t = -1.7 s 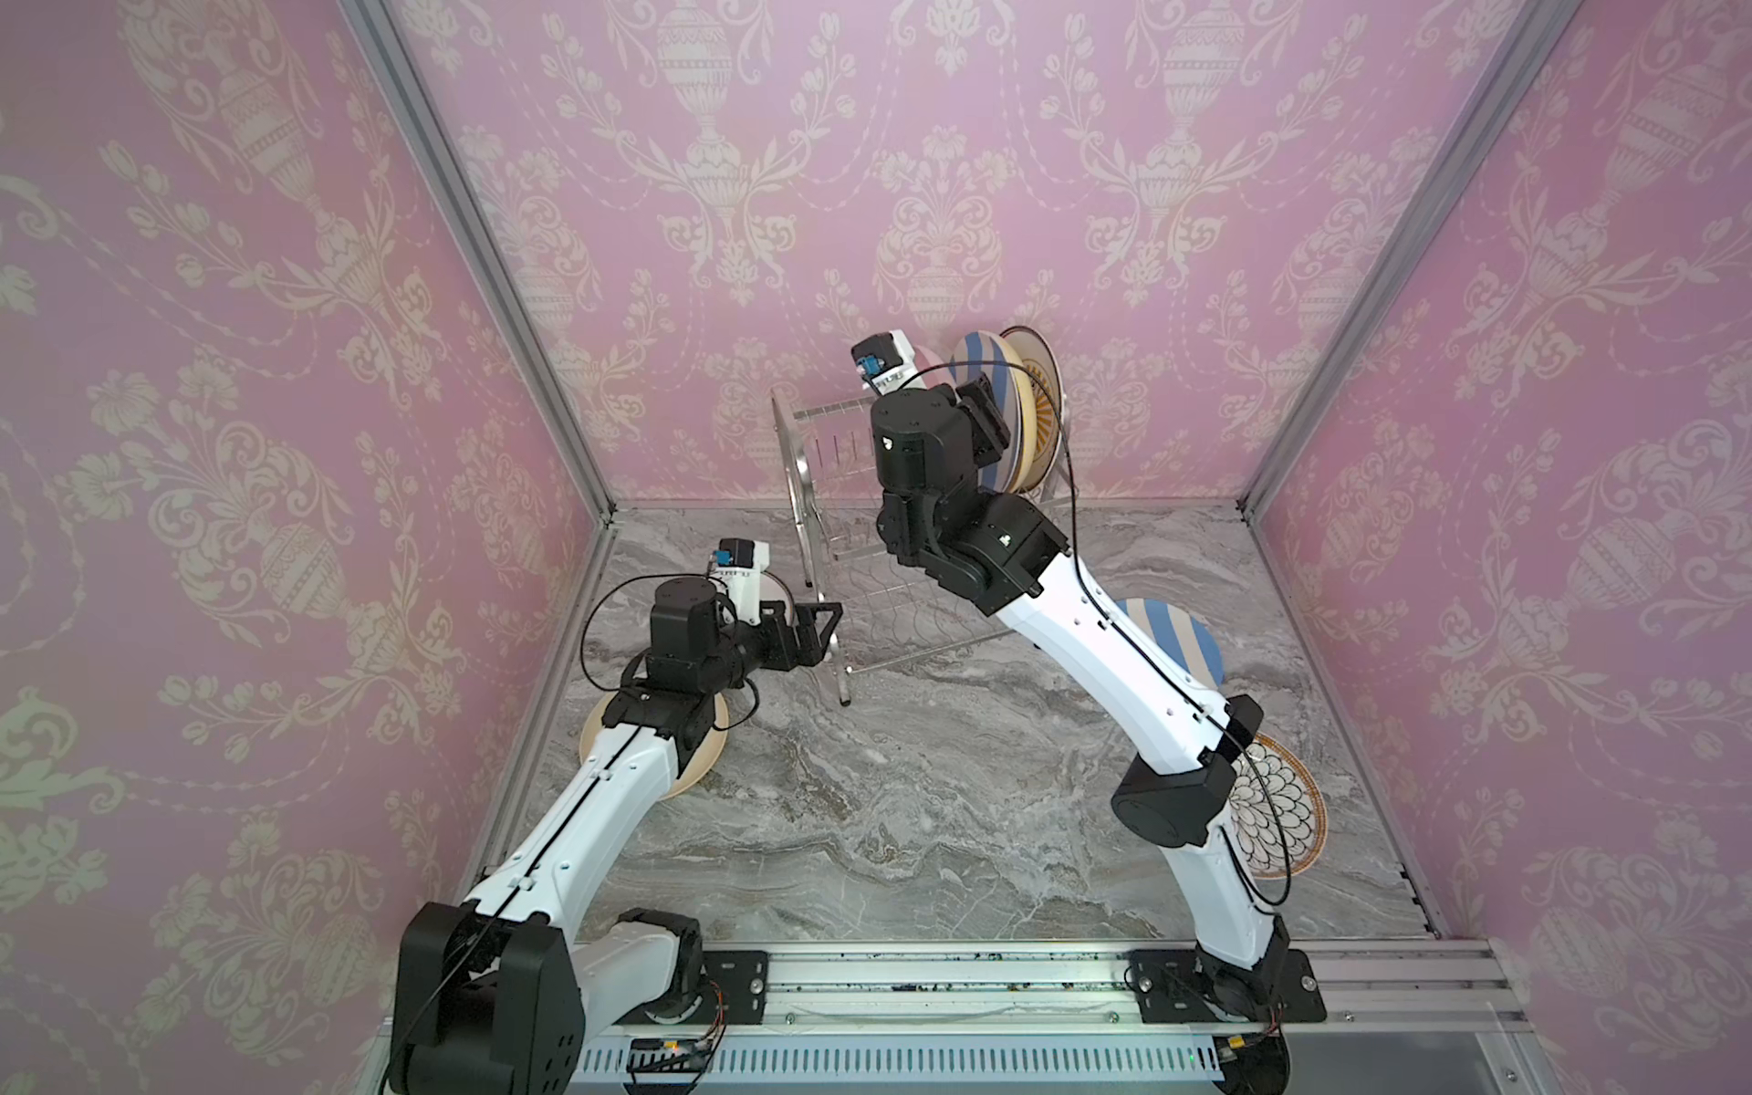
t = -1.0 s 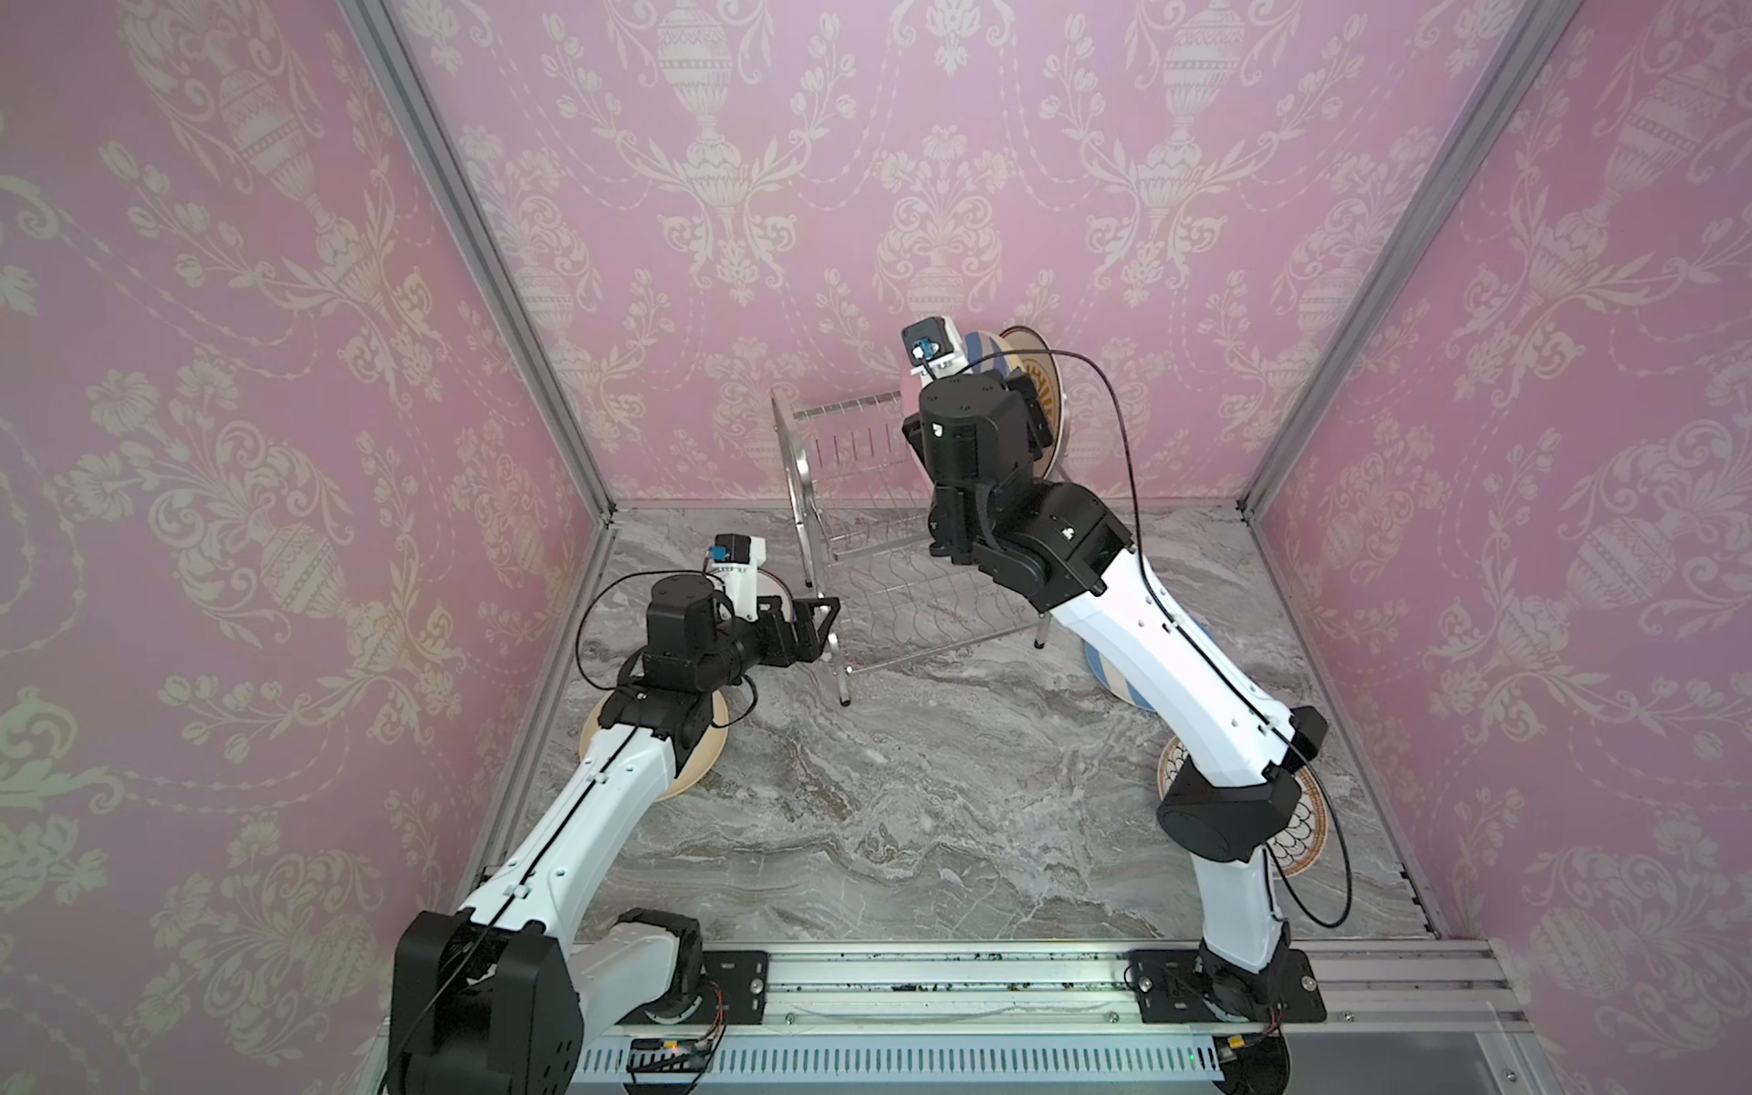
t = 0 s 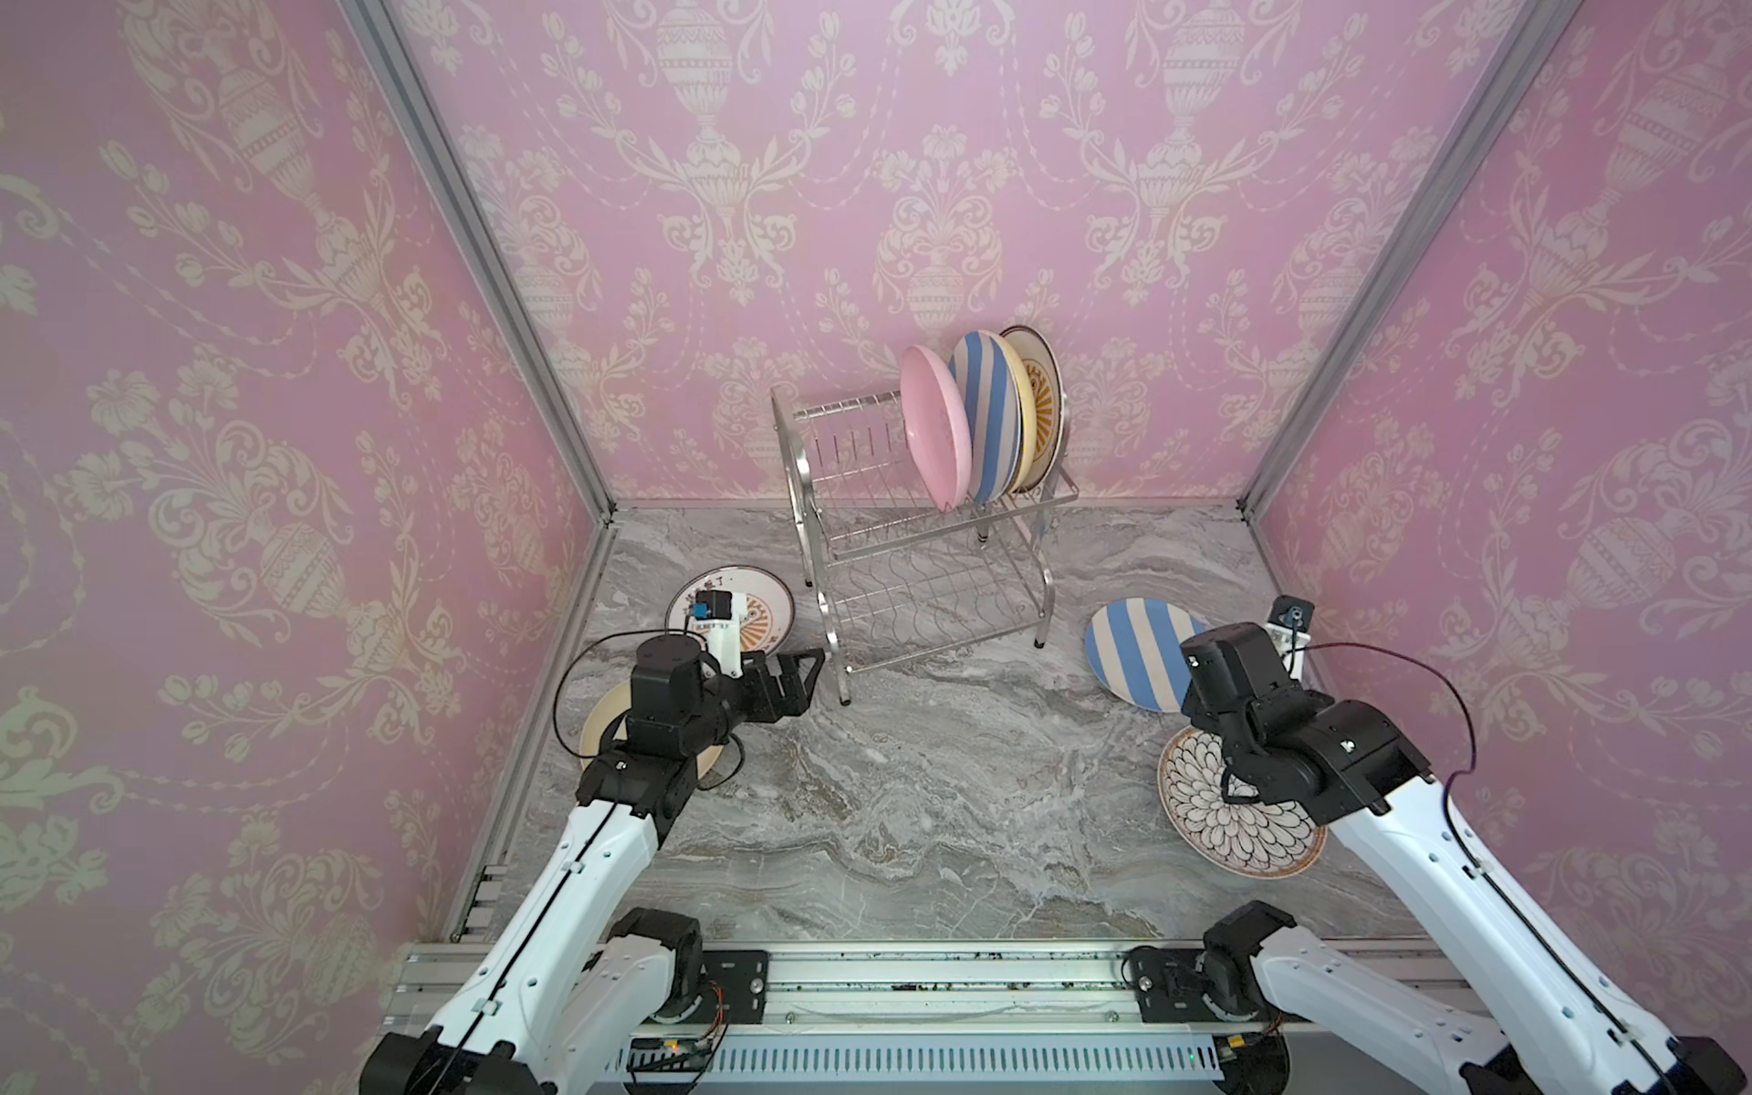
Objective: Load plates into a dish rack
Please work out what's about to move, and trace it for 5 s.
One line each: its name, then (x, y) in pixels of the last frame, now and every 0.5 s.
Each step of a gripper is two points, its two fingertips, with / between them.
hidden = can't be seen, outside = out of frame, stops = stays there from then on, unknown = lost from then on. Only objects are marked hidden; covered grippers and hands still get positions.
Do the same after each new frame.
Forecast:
floral plate with orange rim: (1243, 799) (1243, 799) (1243, 799) (1243, 799) (1191, 797) (1067, 758) (1029, 742) stops
robot's left gripper: (765, 656)/(823, 655) (776, 680)/(831, 677) (782, 679)/(836, 678) (784, 680)/(837, 679) (784, 685)/(838, 684) (783, 688)/(838, 687) (785, 688)/(840, 688) (787, 682)/(842, 684) stops
robot's right gripper: (1214, 673)/(1290, 697) (1161, 771)/(1224, 799) (1127, 783)/(1187, 808) (1115, 783)/(1175, 805) (1062, 760)/(1118, 775) (956, 728)/(1007, 735) (961, 702)/(1016, 703) (1094, 755)/(1138, 768) (1085, 757)/(1121, 771) (1086, 751)/(1110, 761) (1085, 753)/(1098, 759)

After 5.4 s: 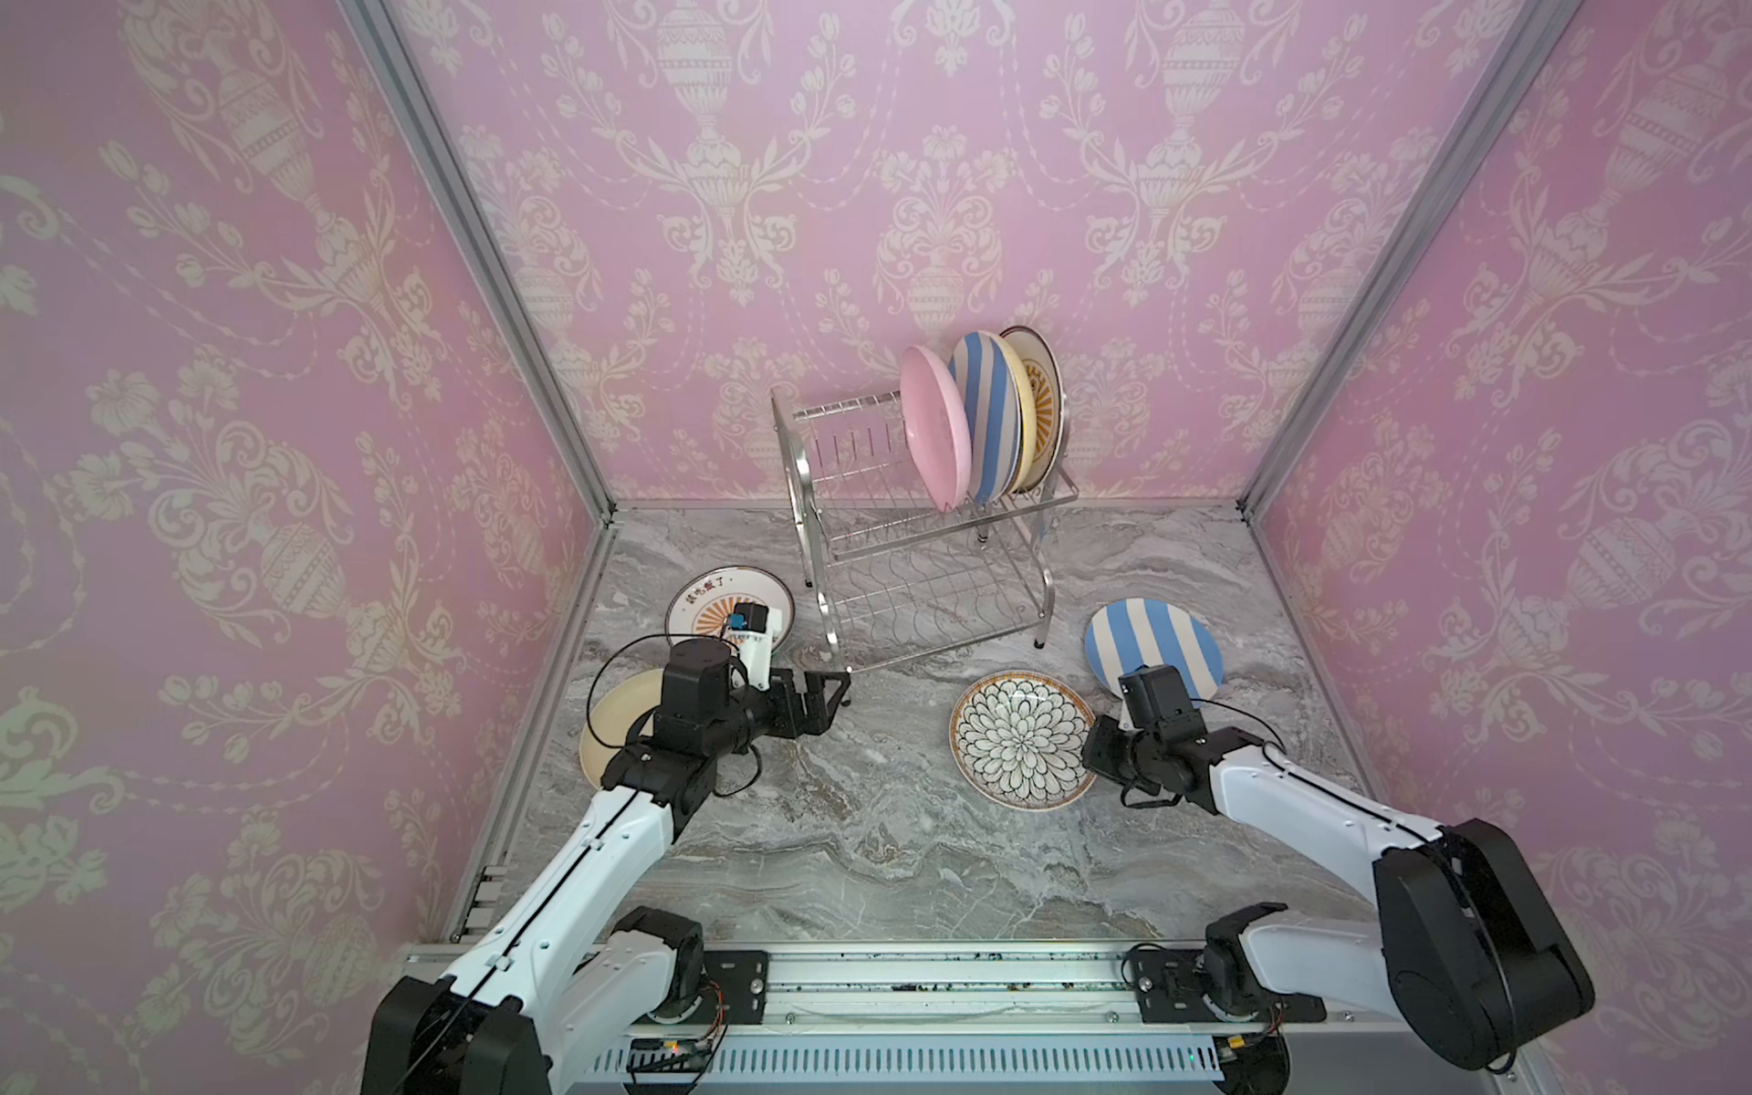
floral plate with orange rim: (1026, 739) (1024, 734) (1068, 750) (1024, 725) (960, 593) (879, 468) (877, 412) (929, 380) (907, 404) (898, 417) (896, 426)
robot's left gripper: (792, 675)/(848, 680) (790, 675)/(846, 680) (789, 665)/(846, 671) (779, 606)/(840, 613) (738, 581)/(796, 578) (746, 583)/(802, 580) (768, 575)/(821, 581) (782, 567)/(833, 579) stops
robot's right gripper: (1085, 751)/(1092, 754) (1088, 745)/(1093, 747) (1132, 740)/(1137, 741) (1092, 687)/(1097, 685) (1038, 557)/(1044, 554) (953, 421)/(959, 418) (920, 376)/(926, 373) (957, 348)/(962, 346) (921, 375)/(925, 372) (922, 379)/(927, 376) (915, 393)/(919, 391)

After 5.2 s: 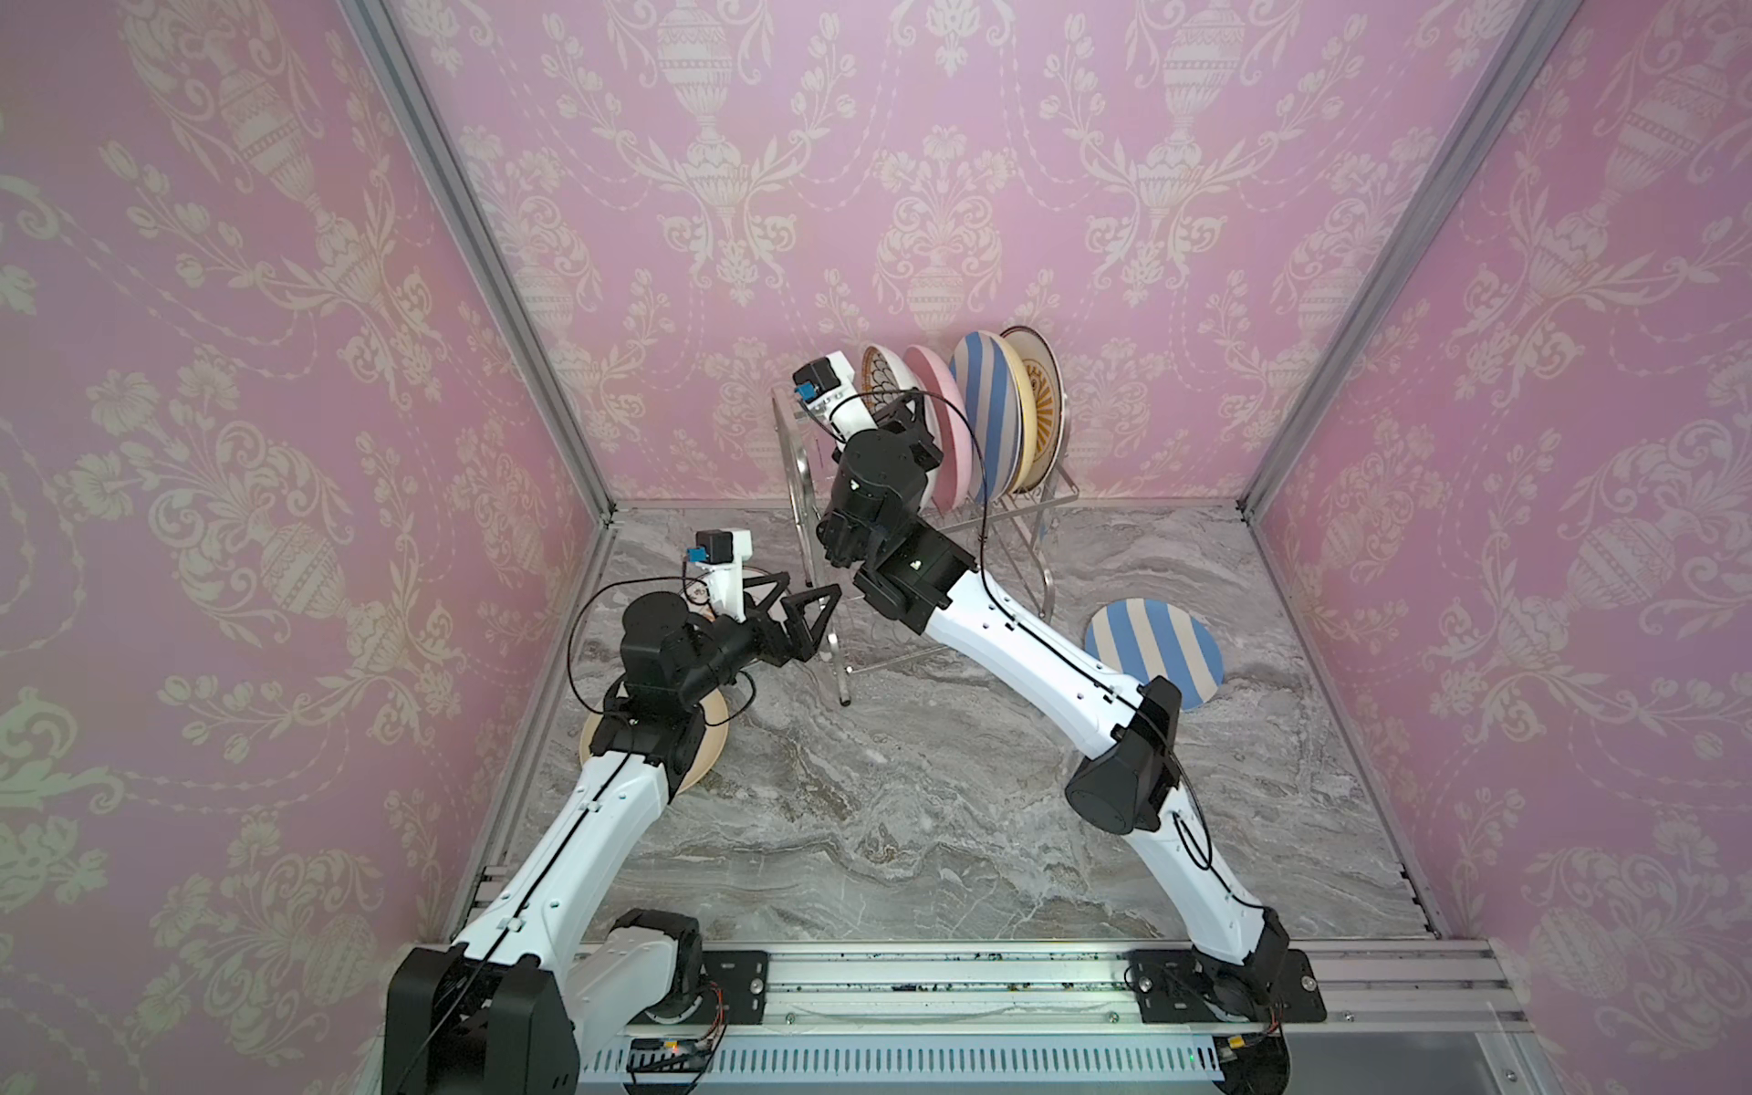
blue and white striped plate: (1152, 654) (1152, 654) (1152, 654) (1152, 654) (1152, 654) (1152, 654) (1152, 654) (1152, 654) (1148, 659) (1116, 704) (1070, 749)
robot's left gripper: (788, 578)/(838, 590) (788, 580)/(838, 592) (775, 580)/(830, 587) (758, 586)/(818, 586) (796, 632)/(855, 635) (878, 703)/(939, 722) (888, 702)/(948, 725) (886, 700)/(945, 723) (871, 694)/(933, 716) (869, 703)/(931, 725) (874, 716)/(935, 738)
robot's right gripper: (915, 393)/(919, 391) (901, 394)/(927, 382) (903, 369)/(971, 341) (1159, 493)/(1263, 489) (1204, 678)/(1275, 708) (1206, 652)/(1254, 693) (1184, 562)/(1229, 590) (1154, 572)/(1197, 595) (1138, 592)/(1180, 611) (1111, 635)/(1155, 652) (1078, 699)/(1123, 716)

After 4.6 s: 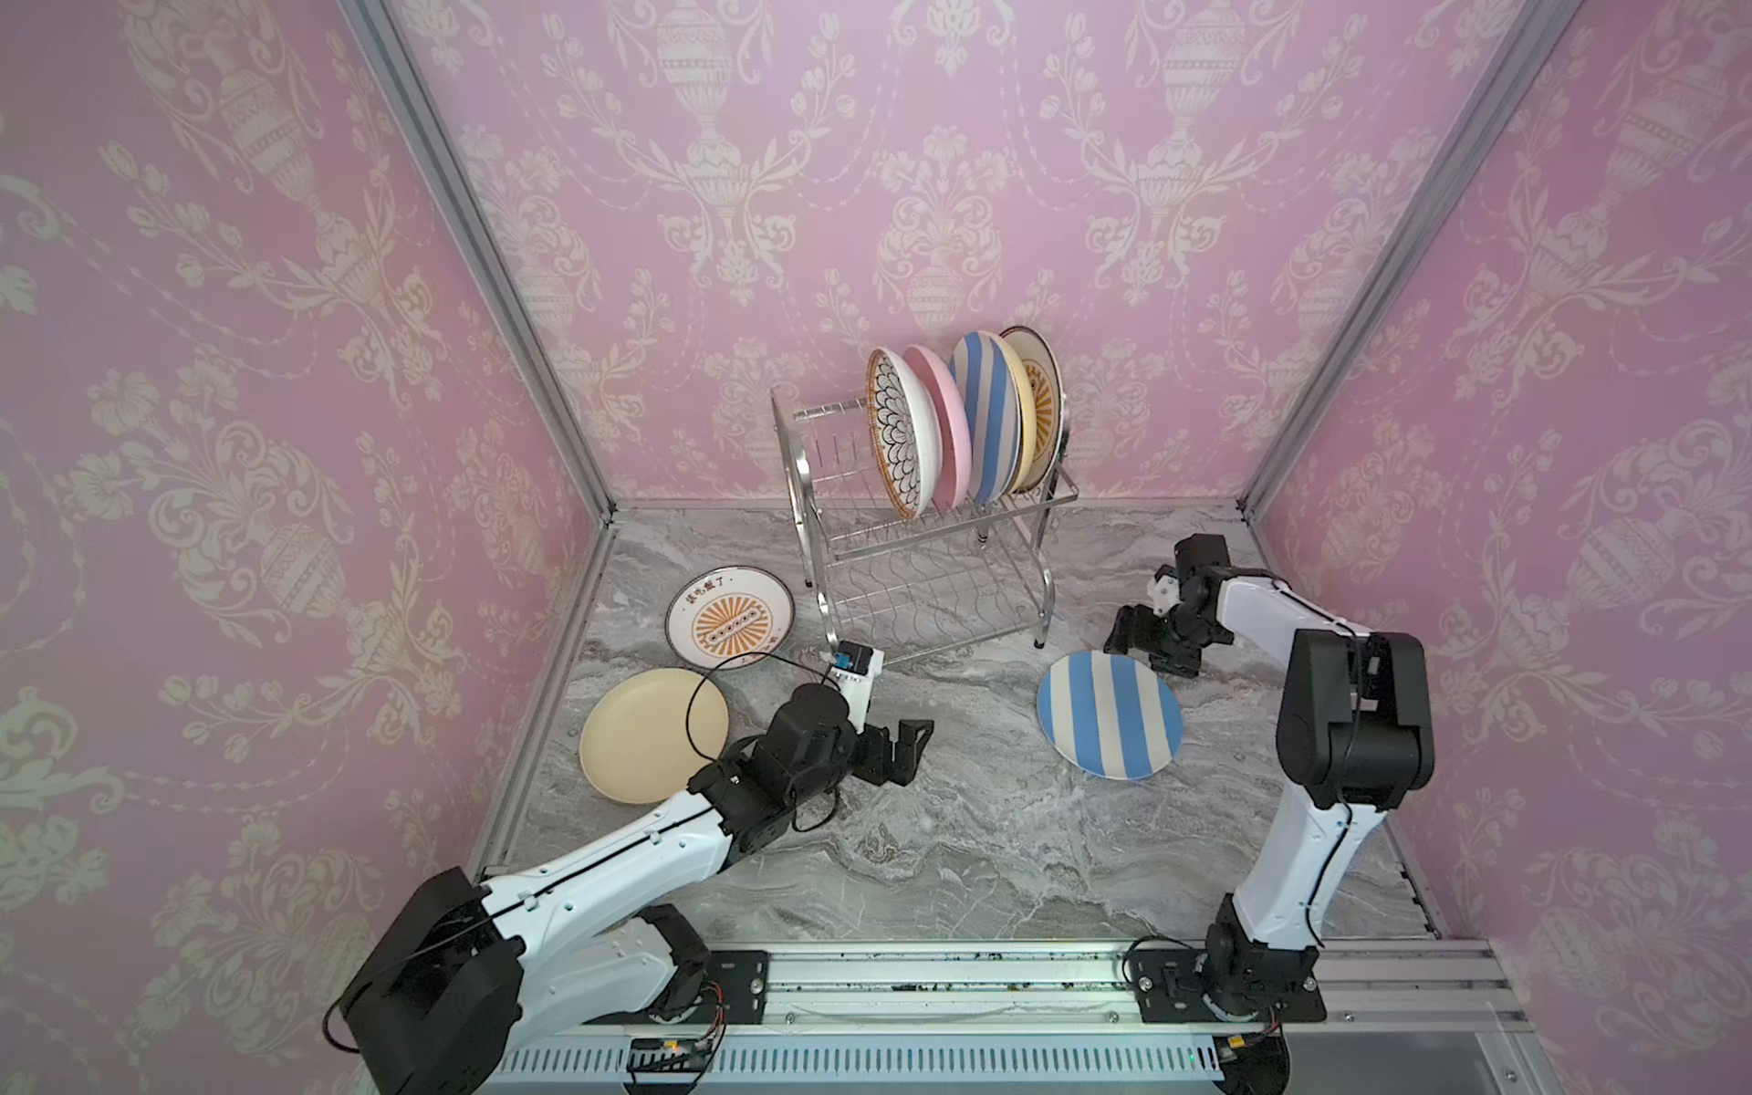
blue and white striped plate: (1109, 714) (1060, 757) (1035, 780) (1026, 783) (1019, 785) (1004, 786) (1001, 789) (999, 794) (1006, 780) (1046, 720) (1030, 633)
robot's left gripper: (869, 706)/(931, 727) (876, 719)/(936, 741) (873, 740)/(932, 760) (890, 758)/(945, 778) (898, 766)/(952, 788) (919, 759)/(970, 782) (925, 759)/(975, 782) (926, 759)/(976, 783) (925, 758)/(977, 777) (898, 707)/(956, 731) (813, 653)/(881, 674)
robot's right gripper: (1106, 649)/(1150, 666) (1070, 708)/(1114, 725) (1062, 741)/(1102, 762) (1061, 755)/(1095, 775) (1058, 762)/(1090, 781) (1047, 769)/(1072, 784) (1035, 776)/(1049, 787) (1054, 794)/(1060, 799) (1057, 779)/(1060, 781) (1110, 720)/(1112, 721) (1099, 604)/(1101, 603)

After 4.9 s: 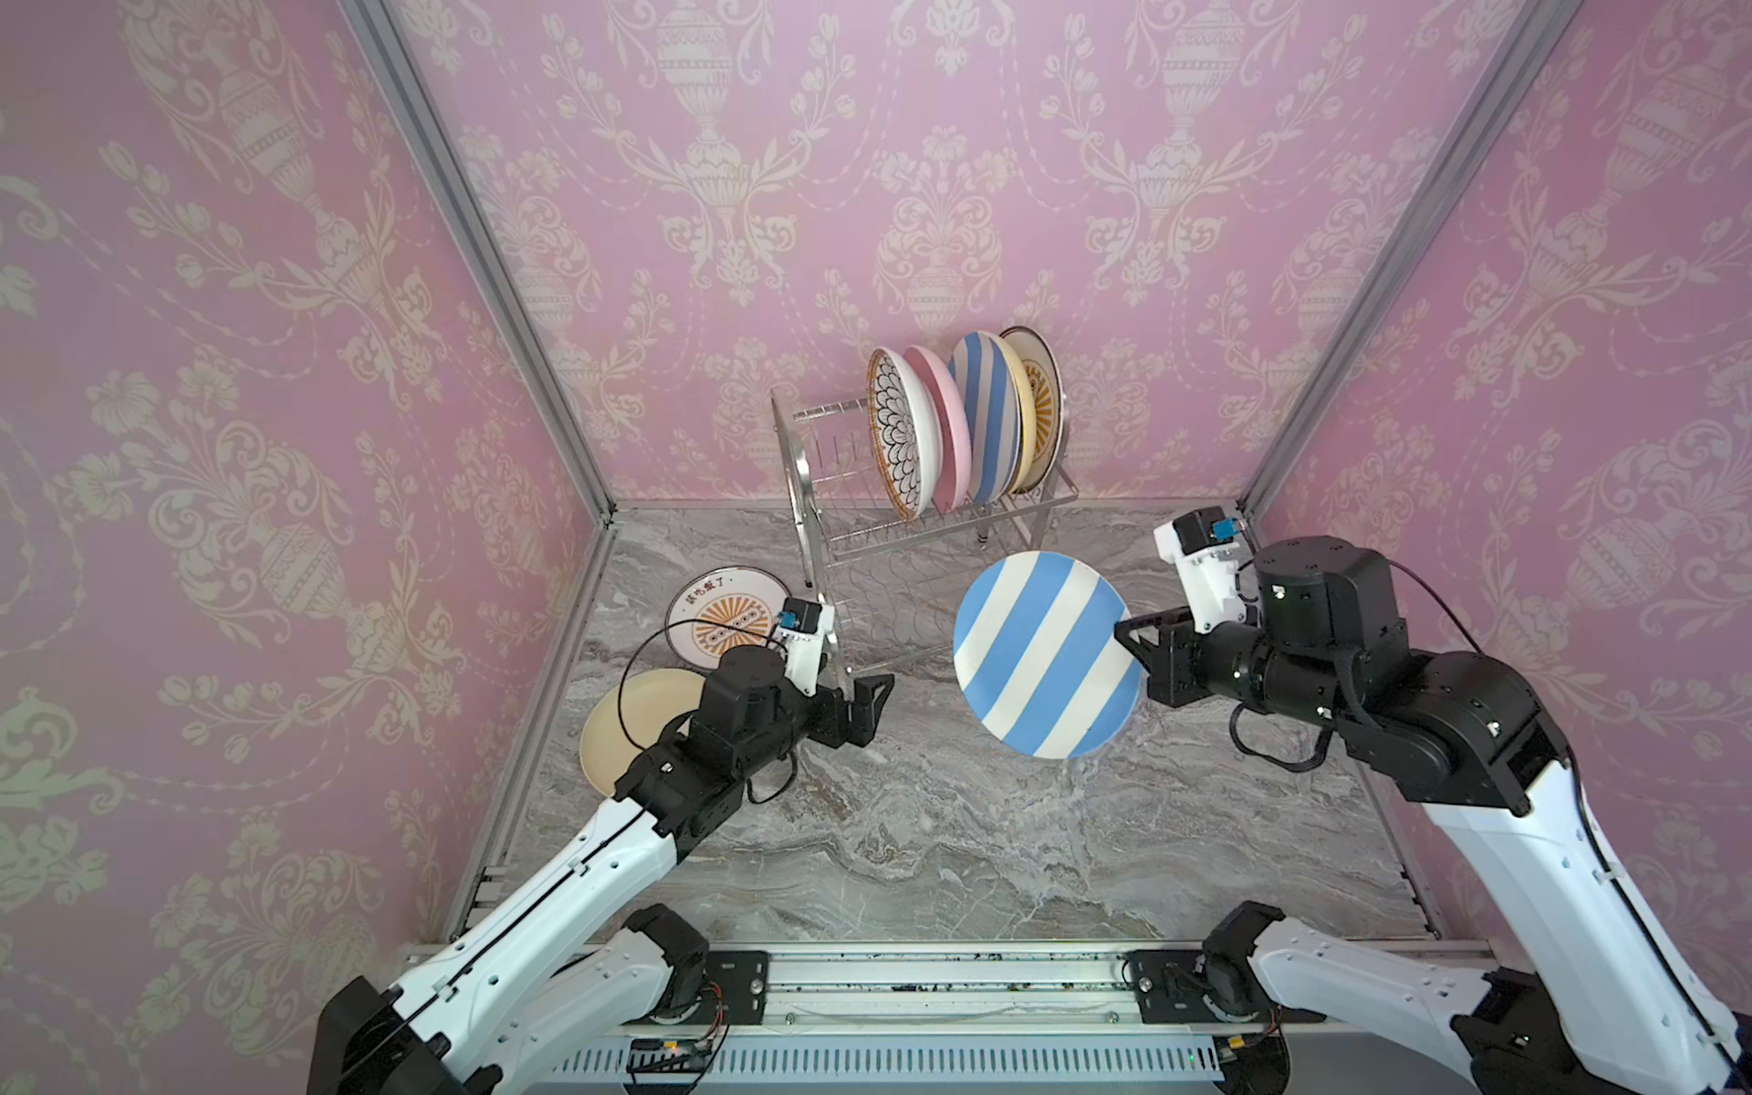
blue and white striped plate: (1048, 654) (959, 546) (869, 438) (857, 406) (875, 426) stops
robot's left gripper: (828, 661)/(893, 682) (753, 635)/(827, 647) (728, 637)/(800, 640) (740, 644)/(809, 648) stops
robot's right gripper: (1116, 628)/(1118, 627) (1019, 523)/(1022, 521) (907, 438)/(910, 437) (877, 409)/(879, 408) (905, 420)/(907, 420) (896, 428)/(899, 427) (886, 395)/(888, 394) (895, 411)/(898, 410) (889, 422)/(892, 421) stops

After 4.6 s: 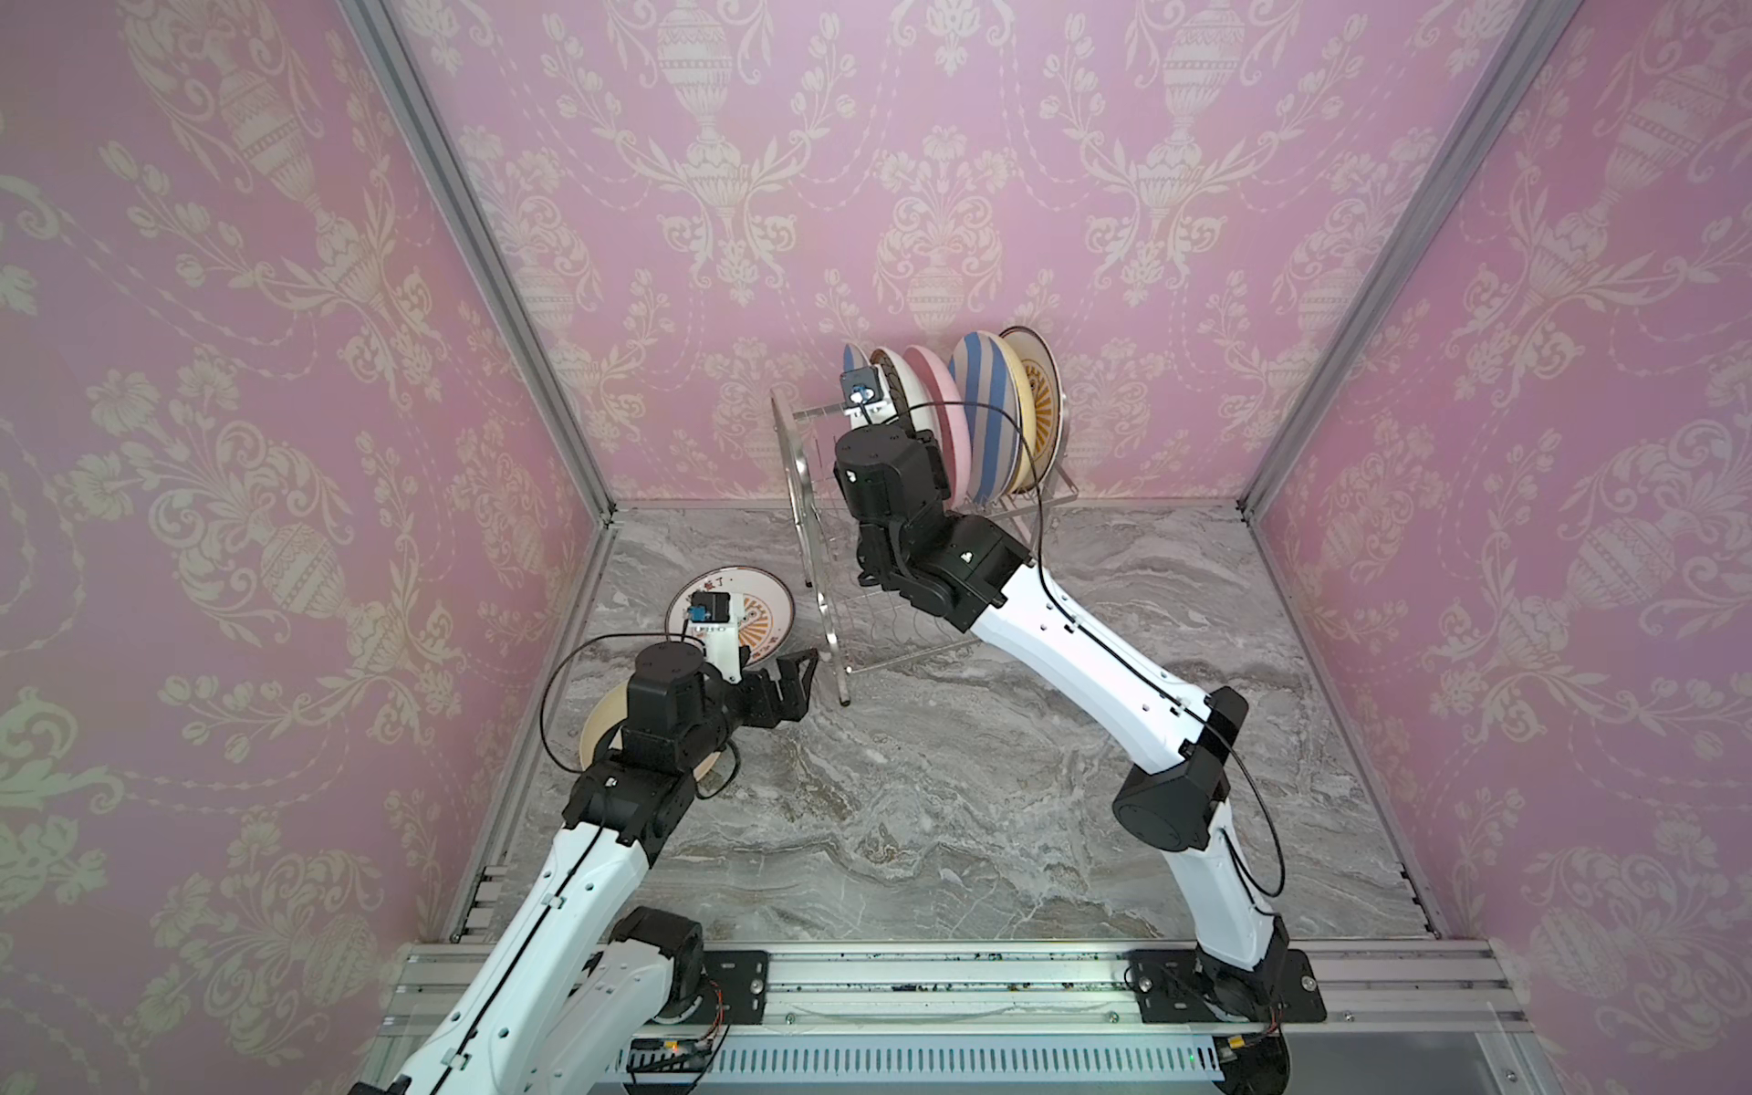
robot's left gripper: (749, 652)/(815, 655) (749, 652)/(816, 655) (751, 652)/(816, 655) (752, 652)/(817, 655) (722, 648)/(793, 645) (662, 640)/(734, 620) (565, 702)/(630, 662) (576, 656)/(635, 621) (590, 664)/(646, 630) (606, 685)/(659, 649) (626, 708)/(674, 667)
robot's right gripper: (896, 426)/(898, 426) (887, 427)/(902, 423) (883, 415)/(911, 407) (867, 415)/(913, 400) (868, 411)/(933, 388) (931, 569)/(996, 530) (777, 765)/(823, 727) (704, 742)/(754, 712) (709, 737)/(756, 718) (702, 732)/(745, 719) (718, 739)/(750, 728)

